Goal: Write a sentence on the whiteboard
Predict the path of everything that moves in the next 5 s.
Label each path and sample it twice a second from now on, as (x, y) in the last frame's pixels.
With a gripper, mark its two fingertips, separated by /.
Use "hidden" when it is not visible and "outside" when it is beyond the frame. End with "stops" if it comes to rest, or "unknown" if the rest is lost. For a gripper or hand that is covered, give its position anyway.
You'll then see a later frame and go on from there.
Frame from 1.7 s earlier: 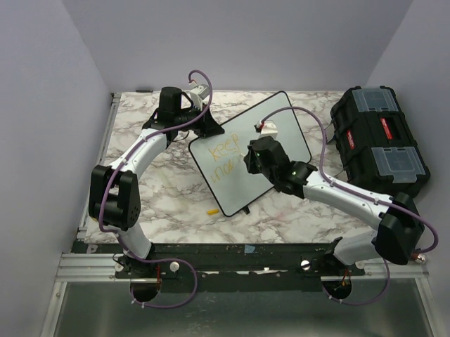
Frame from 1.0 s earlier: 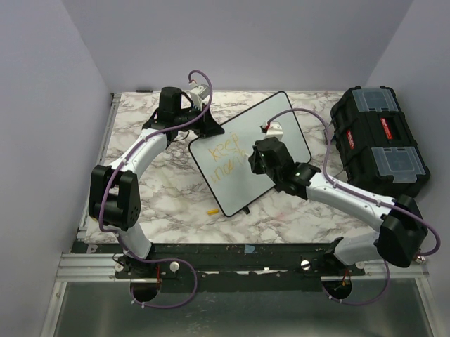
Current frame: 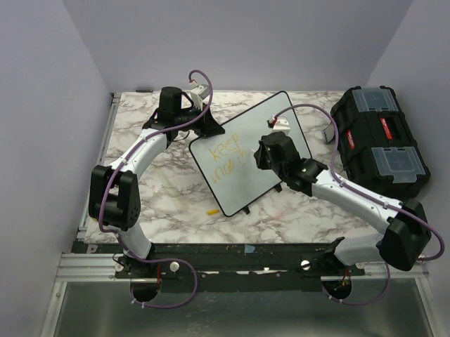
robot's right gripper: (256, 154)/(258, 154) (257, 151)/(259, 151) (254, 149)/(256, 149) (255, 156)/(256, 156) (257, 155)/(259, 155) (256, 150)/(258, 150) (256, 148)/(257, 148) (258, 154)/(259, 154) (260, 161)/(262, 161) (258, 164)/(260, 164) (258, 159)/(260, 159)

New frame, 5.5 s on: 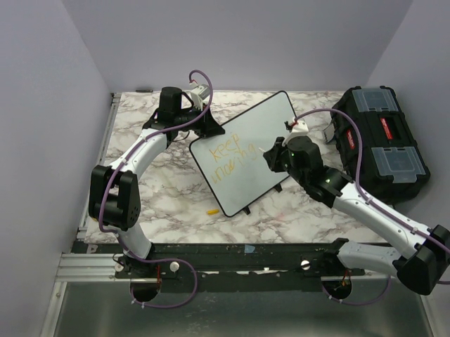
white marker: (271, 155) (269, 163) (252, 183) (239, 200) (238, 199) (236, 199) (237, 201) (239, 204) (240, 201) stops
robot's right gripper: (265, 154)/(267, 153) (263, 161)/(265, 161) (247, 181)/(248, 181) (234, 201)/(235, 200) (233, 198)/(234, 197) (232, 198)/(233, 197) (232, 200)/(234, 199) (236, 203)/(238, 203) (237, 197)/(239, 196) stops

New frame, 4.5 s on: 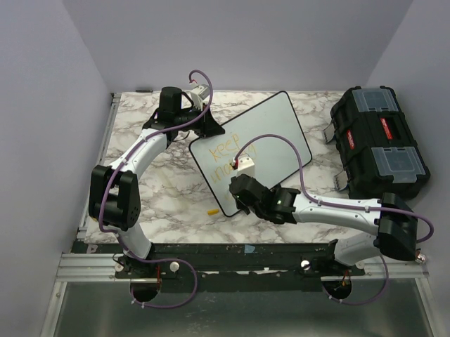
white marker: (238, 197) (240, 199) (242, 201) (244, 199) (243, 193) (242, 192) (243, 195) (247, 202) (251, 206) (245, 195) (242, 192)
robot's right gripper: (234, 192)/(236, 191) (236, 195)/(237, 194) (239, 199)/(240, 198) (241, 198)/(243, 197) (239, 190)/(240, 189) (238, 188)/(239, 188) (238, 189)/(240, 188) (243, 200)/(245, 200) (248, 204)/(250, 204) (241, 194)/(242, 193) (238, 189)/(240, 189)

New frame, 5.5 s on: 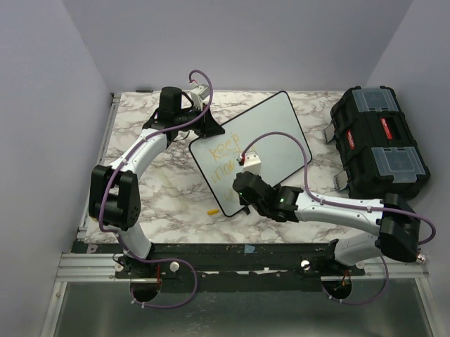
white marker: (241, 192) (243, 195) (245, 198) (246, 197) (254, 186) (260, 186) stops
robot's right gripper: (239, 188)/(241, 187) (245, 193)/(246, 193) (244, 197)/(245, 196) (241, 196)/(243, 195) (248, 182)/(249, 182) (256, 184)/(258, 183) (252, 186)/(253, 185) (250, 186)/(251, 186) (253, 190)/(254, 190) (253, 189)/(255, 189) (253, 181)/(254, 181)

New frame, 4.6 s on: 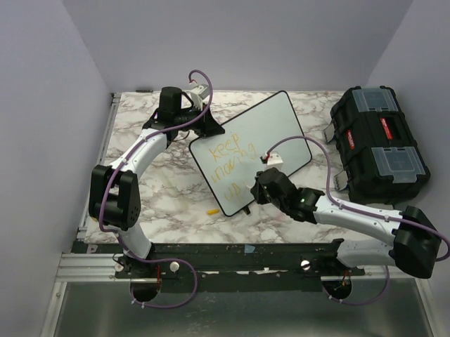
white marker: (257, 192) (258, 188) (259, 185) (261, 187) (263, 178) (272, 170) (272, 179) (268, 178) (267, 177) (265, 179) (266, 181)
robot's right gripper: (253, 189)/(255, 188) (253, 180)/(254, 180) (256, 184)/(258, 184) (257, 185)/(259, 185) (257, 174)/(259, 174) (269, 167)/(270, 167) (266, 176)/(268, 176) (264, 174)/(266, 174) (262, 173)/(264, 173) (259, 177)/(261, 177) (261, 181)/(263, 181)

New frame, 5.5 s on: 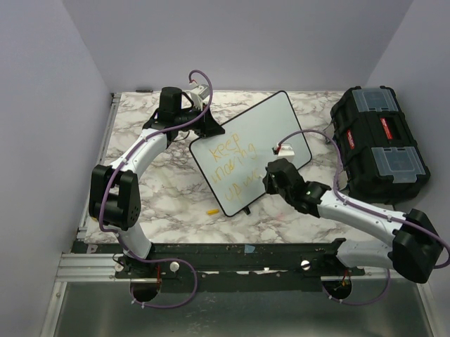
white marker: (269, 182) (266, 174) (271, 181) (273, 180) (272, 173) (270, 172) (272, 175) (273, 178) (272, 170) (272, 168) (280, 163)
robot's right gripper: (265, 179)/(267, 178) (262, 171)/(263, 171) (266, 179)/(268, 179) (269, 176)/(271, 176) (268, 169)/(270, 168) (266, 167)/(267, 167) (268, 174)/(270, 174) (268, 176)/(270, 176) (267, 167)/(269, 167) (268, 165)/(269, 165) (274, 159)/(276, 159)

